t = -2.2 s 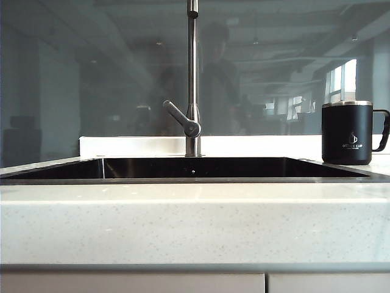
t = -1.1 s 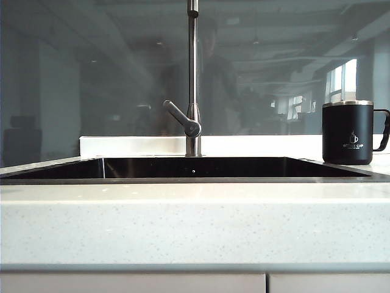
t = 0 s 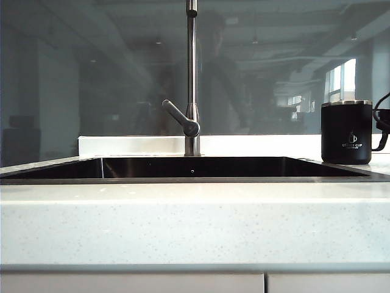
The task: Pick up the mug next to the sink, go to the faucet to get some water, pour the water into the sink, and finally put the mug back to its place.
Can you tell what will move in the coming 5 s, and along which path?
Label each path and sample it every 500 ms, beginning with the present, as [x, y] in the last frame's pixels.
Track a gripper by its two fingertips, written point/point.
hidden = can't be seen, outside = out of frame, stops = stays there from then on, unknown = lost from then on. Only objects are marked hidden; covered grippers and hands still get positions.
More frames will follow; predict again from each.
black mug: [350, 132] [350, 132] [350, 132] [351, 132] [300, 100] [235, 59] [203, 44] [195, 40] [194, 38] stops
robot's left gripper: outside outside outside outside outside outside [101, 102]/[103, 101] [134, 119]/[143, 109] [166, 106]/[176, 95] [170, 102]/[178, 93] [171, 102]/[177, 91]
robot's right gripper: [382, 126]/outside [383, 126]/outside [377, 127]/[389, 128] [382, 123]/[385, 123] [365, 80]/[367, 80] [261, 53]/[263, 54] [224, 52]/[225, 52] [222, 44]/[224, 44] stops

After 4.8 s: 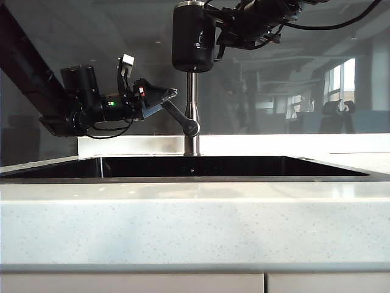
black mug: [194, 37] [194, 37] [194, 37] [194, 38] [194, 39] [194, 41] [194, 41] [198, 44] [231, 62] [252, 68] [257, 62]
robot's left gripper: [170, 101]/[177, 91] [172, 98]/[175, 86] [168, 96]/[175, 87] [163, 106]/[175, 99] [162, 107]/[174, 100] [161, 107]/[174, 101] [157, 108]/[173, 103] [154, 106]/[171, 100] [156, 99]/[171, 93] [156, 99]/[171, 93] [156, 104]/[171, 98]
robot's right gripper: [222, 43]/[223, 44] [222, 43]/[223, 44] [222, 43]/[224, 44] [222, 44]/[224, 44] [222, 45]/[223, 45] [222, 45]/[223, 46] [222, 46]/[223, 46] [222, 46]/[224, 47] [249, 52]/[251, 51] [266, 42]/[267, 40] [246, 37]/[246, 34]

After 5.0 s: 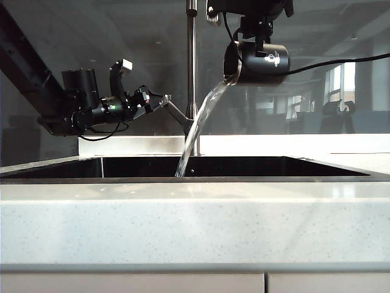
black mug: [257, 63] [260, 55] [256, 49] [244, 49] [276, 60] [354, 96] [370, 114] [374, 126] stops
robot's left gripper: [156, 104]/[171, 97] [157, 116]/[172, 107] [157, 118]/[172, 109] stops
robot's right gripper: [247, 37]/[247, 35] [242, 31]/[242, 28] [236, 20]/[236, 18] [247, 22]/[248, 20] [310, 45]/[312, 45] outside outside outside outside outside outside

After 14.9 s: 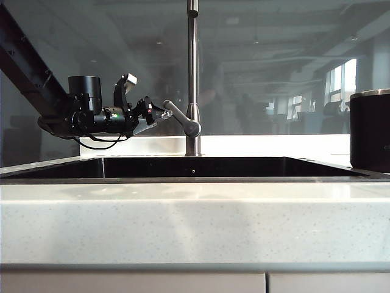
robot's left gripper: [157, 121]/[173, 112] [143, 99]/[164, 84] [78, 54]/[114, 48] outside outside outside outside outside outside outside outside

